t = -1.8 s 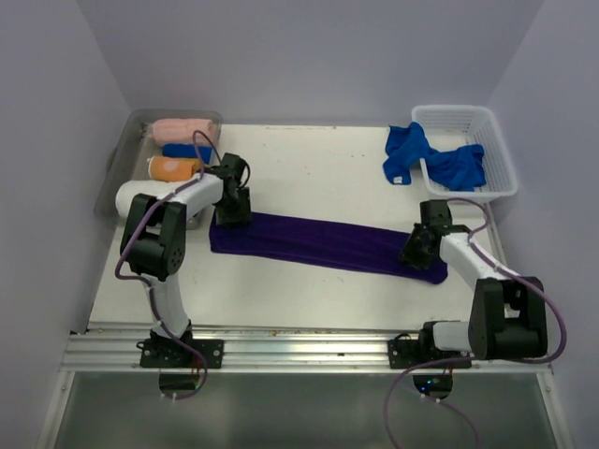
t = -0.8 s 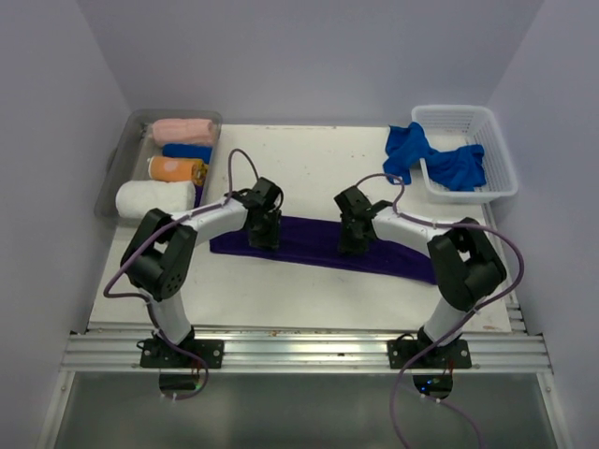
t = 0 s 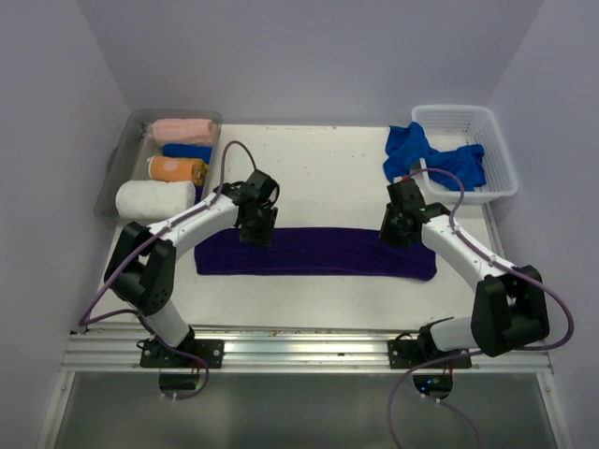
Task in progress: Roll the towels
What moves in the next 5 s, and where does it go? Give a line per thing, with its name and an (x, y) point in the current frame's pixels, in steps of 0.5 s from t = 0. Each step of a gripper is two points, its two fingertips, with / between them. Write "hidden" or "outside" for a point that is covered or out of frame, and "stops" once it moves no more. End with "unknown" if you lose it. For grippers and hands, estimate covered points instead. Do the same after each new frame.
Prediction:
purple towel: (314, 252) (314, 252) (326, 252) (338, 252) (346, 251) (333, 250) (323, 252) (318, 253) stops
robot's left gripper: (259, 246)/(269, 247) (254, 239)/(264, 240) (247, 246)/(258, 246) (265, 247)/(274, 248) (308, 247)/(318, 249) (253, 252)/(264, 252) (255, 255)/(266, 254) (256, 255)/(266, 254) (252, 255)/(262, 254) (249, 233)/(261, 232) (253, 265)/(262, 264)
robot's right gripper: (382, 241)/(389, 243) (421, 255)/(432, 263) (419, 256)/(422, 258) (436, 243)/(436, 243) (414, 219)/(414, 219) (353, 224)/(353, 224) (303, 233)/(303, 233) (285, 237)/(285, 237) (273, 233)/(286, 231) (300, 240)/(305, 240) (280, 252)/(289, 251)

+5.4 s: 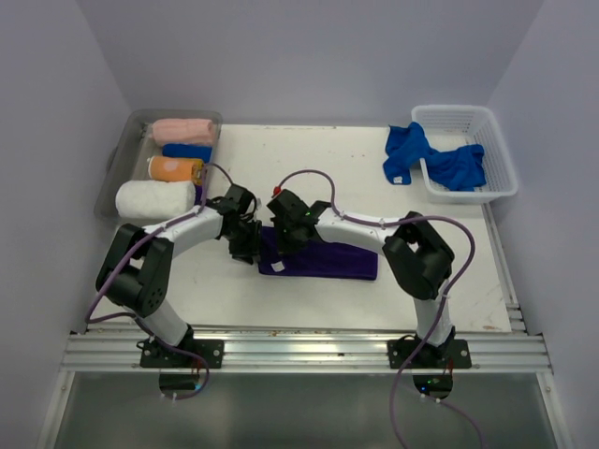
purple towel: (317, 253) (317, 253) (317, 253) (317, 253) (317, 253) (306, 259) (306, 260) (307, 258) (310, 247) stops
robot's left gripper: (254, 262)/(262, 261) (249, 256)/(258, 255) (246, 253)/(255, 251) (259, 246)/(264, 246) (259, 268)/(260, 268) (251, 248)/(252, 248) (257, 248)/(259, 248) (267, 243)/(268, 243) (279, 204)/(281, 204) (279, 213)/(281, 213) (278, 194)/(282, 194)
robot's right gripper: (280, 253)/(280, 253) (272, 260)/(272, 260) (259, 268)/(266, 266) (315, 229)/(318, 229) (370, 250)/(371, 251) (359, 268)/(359, 269) (347, 258)/(349, 258) (349, 265)/(350, 265) (340, 281)/(342, 282) (319, 232)/(321, 232) (323, 231)/(324, 231)

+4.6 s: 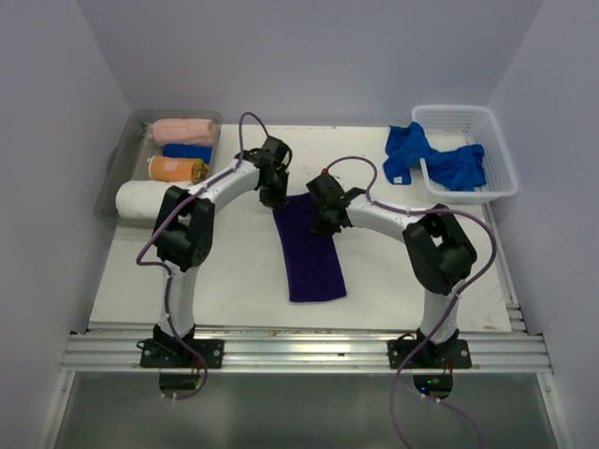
robot's left gripper: (281, 210)/(284, 210) (274, 193)/(278, 193) (267, 170)/(276, 170) (266, 197)/(275, 196) (267, 199)/(275, 198) (268, 200)/(276, 199) (279, 209)/(282, 208) (296, 265)/(296, 265) (301, 287)/(301, 287) (295, 286)/(296, 286) (275, 280)/(288, 283)
robot's right gripper: (317, 232)/(318, 232) (323, 231)/(324, 231) (311, 198)/(313, 198) (311, 194)/(317, 194) (318, 199)/(318, 199) (330, 191)/(330, 191) (331, 209)/(333, 209) (334, 260)/(336, 260) (342, 282)/(343, 282) (338, 288)/(339, 288) (338, 292)/(350, 292)

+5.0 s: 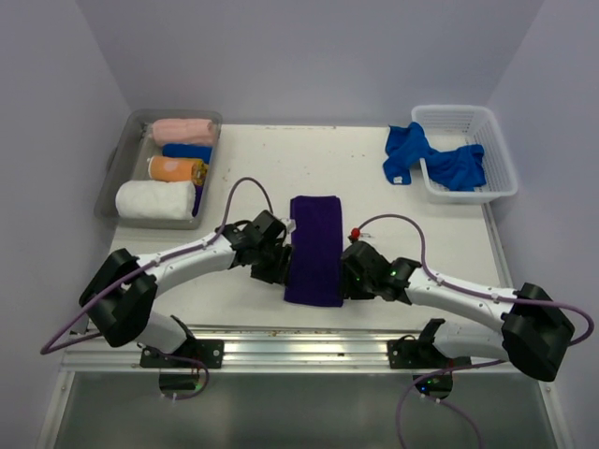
purple towel: (315, 252) (315, 252) (315, 252) (315, 252) (316, 250) (316, 246) (316, 241) (315, 237) stops
robot's left gripper: (274, 282)/(288, 285) (278, 297)/(289, 298) (287, 297)/(290, 298) (289, 298)/(289, 298) (287, 298)/(287, 298) (292, 281)/(292, 281) (294, 257)/(294, 257) (292, 251)/(293, 251) (283, 238)/(288, 237) (302, 256)/(302, 256) (298, 254)/(298, 254)
robot's right gripper: (338, 293)/(350, 293) (336, 300)/(347, 301) (335, 301)/(343, 302) (336, 304)/(343, 305) (339, 300)/(339, 300) (337, 284)/(337, 284) (337, 267)/(337, 267) (336, 254)/(339, 255) (337, 244)/(338, 244) (332, 257)/(334, 257) (330, 244)/(331, 244)

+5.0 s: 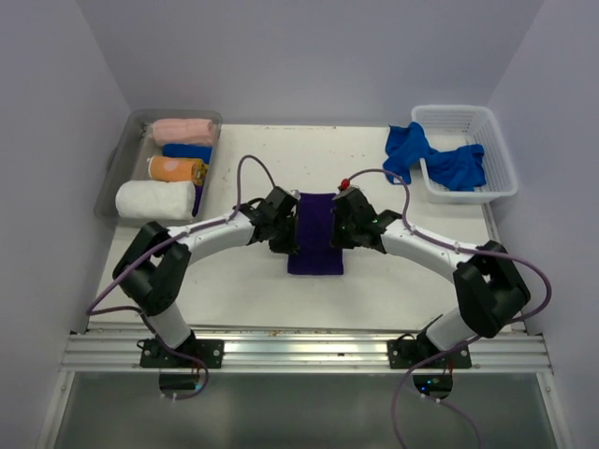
purple towel: (316, 235) (316, 235) (315, 235) (314, 235) (319, 239) (323, 244) (324, 248) (323, 251) stops
robot's left gripper: (299, 252)/(299, 252) (311, 254)/(311, 254) (306, 247)/(306, 247) (298, 258)/(298, 258) (273, 234)/(275, 234) (254, 231)/(255, 231) (250, 249)/(258, 246) (265, 266)/(285, 259) (282, 269)/(290, 265) (284, 269)/(286, 268) (283, 271)/(285, 270)
robot's right gripper: (330, 243)/(331, 243) (328, 251)/(329, 251) (332, 243)/(333, 243) (330, 259)/(331, 259) (325, 278)/(329, 277) (292, 279)/(304, 269) (299, 284)/(303, 280) (296, 284)/(298, 282) (296, 285)/(297, 283) (293, 287)/(306, 273) (283, 292)/(294, 276)

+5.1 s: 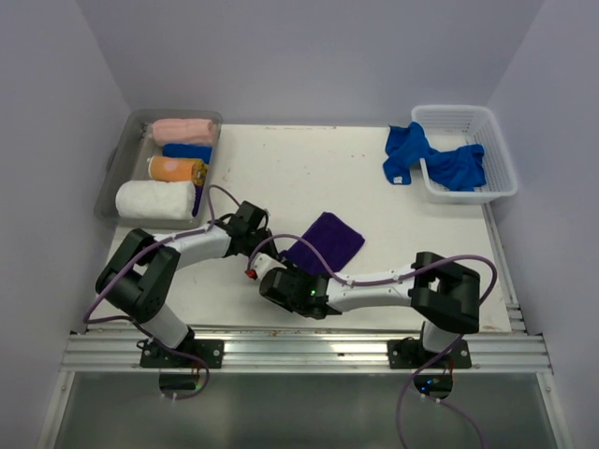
robot's left gripper: (283, 271)/(285, 270) (282, 271)/(284, 270) (281, 272)/(283, 271) (280, 271)/(282, 270) (279, 271)/(281, 270) (274, 267)/(283, 262) (271, 247)/(272, 247) (279, 257)/(279, 257) (286, 257)/(286, 257) (293, 257)/(293, 257) (296, 258)/(296, 258)
robot's right gripper: (286, 292)/(296, 276) (295, 296)/(306, 281) (298, 290)/(300, 289) (293, 296)/(306, 282) (285, 289)/(294, 278) (291, 279)/(291, 279) (292, 281)/(293, 281) (295, 274)/(295, 274) (293, 274)/(294, 274) (296, 275)/(296, 275) (310, 268)/(323, 266)

